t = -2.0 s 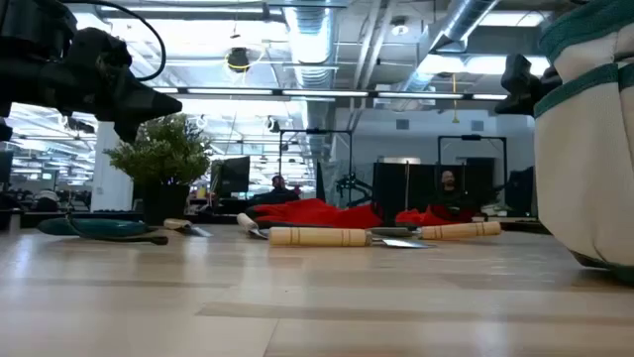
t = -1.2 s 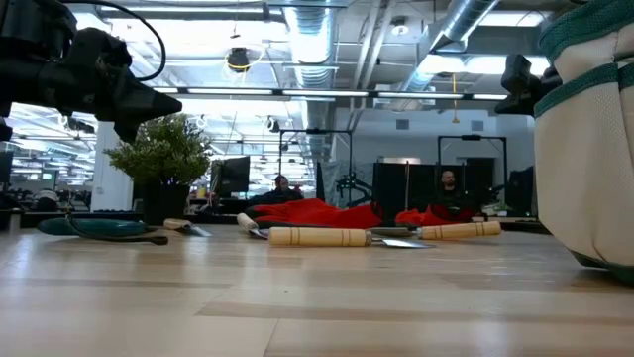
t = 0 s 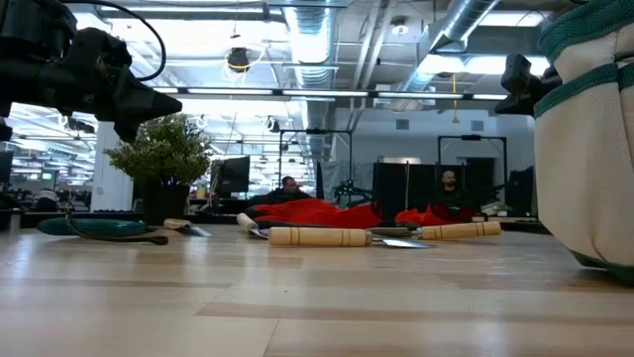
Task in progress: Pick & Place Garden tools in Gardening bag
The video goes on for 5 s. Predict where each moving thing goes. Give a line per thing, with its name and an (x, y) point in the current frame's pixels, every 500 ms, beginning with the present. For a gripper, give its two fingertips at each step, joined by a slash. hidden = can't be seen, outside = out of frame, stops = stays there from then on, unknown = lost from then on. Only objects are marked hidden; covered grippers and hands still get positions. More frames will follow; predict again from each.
red and black glove: (438, 212) (438, 212) (438, 212) (438, 212) (438, 212) (438, 212) (438, 212) (437, 213) (430, 208) (422, 191) (451, 203)
left gripper: (181, 104)/(179, 108) (183, 69)/(181, 73) (176, 34)/(175, 38) (175, 31)/(174, 35) (175, 31)/(174, 35) (175, 31)/(174, 35) (184, 47)/(183, 52) (189, 51)/(188, 56) (187, 45)/(186, 50) (188, 60)/(187, 65) (185, 58)/(184, 62)
right gripper: (494, 108)/(496, 111) (488, 105)/(490, 109) (477, 100)/(479, 103) (475, 34)/(477, 37) (432, 48)/(435, 51) (425, 124)/(442, 133) (418, 204)/(462, 209) (413, 229)/(455, 224) (419, 212)/(428, 211) (423, 166)/(430, 167) (450, 188)/(458, 188)

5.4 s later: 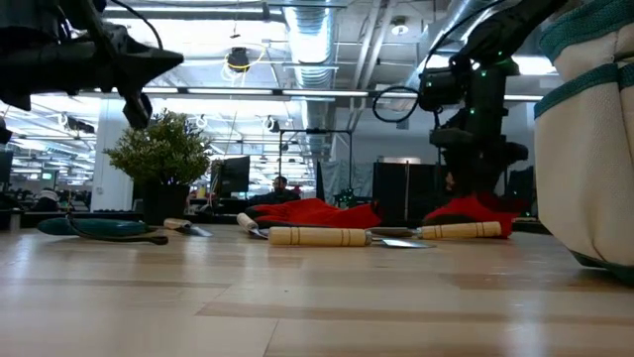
red and black glove: (474, 212) (472, 213) (469, 214) (467, 215) (474, 144) (481, 73) (505, 27) (555, 44) (577, 49) (560, 35) (555, 10)
right gripper: (473, 205)/(480, 205) (464, 212)/(481, 212) (455, 219)/(482, 219) (447, 225)/(482, 226) (486, 143)/(510, 143) (525, 61)/(537, 59) outside outside outside outside outside

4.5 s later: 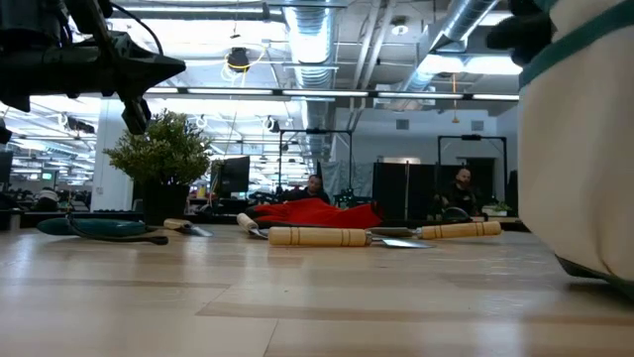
red and black glove: (560, 35) (555, 10) hidden hidden hidden hidden hidden hidden hidden hidden hidden
canvas gardening bag with green trim: (585, 141) (587, 140) (584, 140) (578, 143) (571, 145) (565, 145) (561, 140) (561, 146) stops

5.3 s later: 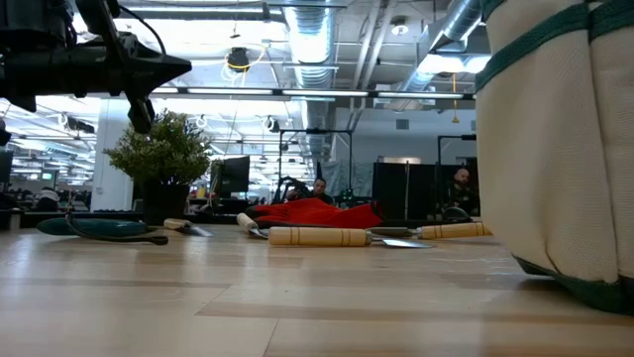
red and black glove: (314, 214) (314, 214) (314, 214) (314, 214) (314, 214) (314, 214) (320, 213) (329, 213) (338, 194) (363, 142) (458, 2)
left gripper: (191, 63)/(190, 68) (187, 48)/(187, 53) (181, 23)/(181, 28) (179, 32)/(179, 36) (181, 49)/(180, 53) stops
right gripper: outside outside (360, 70)/(372, 96) (320, 156)/(340, 165) (313, 192)/(325, 194) (318, 207)/(327, 207) (337, 221)/(343, 217) (363, 229)/(359, 223) (370, 200)/(367, 194) (389, 127)/(387, 121) outside

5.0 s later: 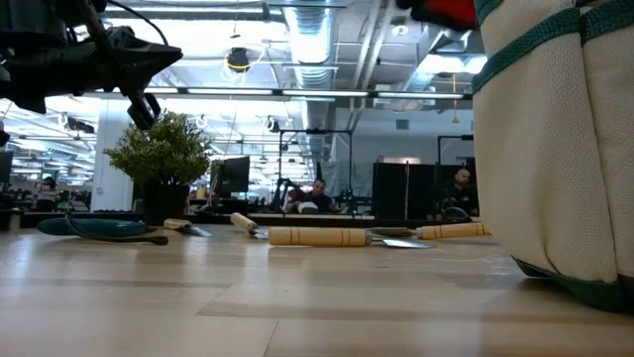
canvas gardening bag with green trim: (562, 148) (561, 148) (561, 148) (566, 147) (562, 148) (561, 149) (561, 149) (560, 149) (547, 150) (536, 152) (541, 156)
left gripper: (181, 51)/(181, 56) (183, 54)/(182, 59) (184, 57)/(183, 61) (184, 57)/(183, 61) (184, 57)/(183, 61) (184, 57)/(183, 61) (184, 57)/(183, 61) (184, 57)/(183, 61) (186, 61)/(185, 66) (188, 68)/(187, 73) (191, 82)/(190, 87)

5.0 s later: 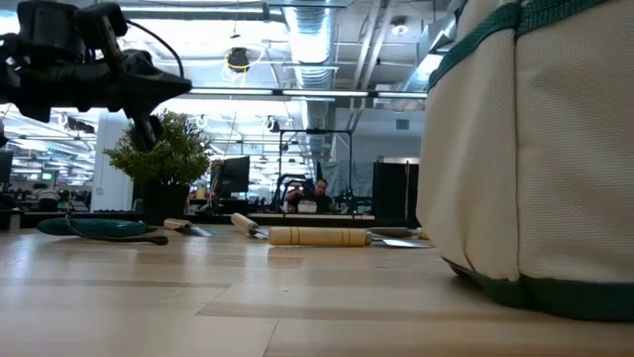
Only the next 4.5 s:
canvas gardening bag with green trim: (541, 156) (532, 150) (531, 150) (534, 150) (532, 150) (532, 150) (530, 151) (522, 152) stops
left gripper: (191, 82)/(190, 87) (197, 81)/(196, 86) (196, 77)/(195, 83) (196, 72)/(195, 77) (195, 62)/(194, 67) (193, 50)/(193, 56) (192, 47)/(192, 52) outside outside outside

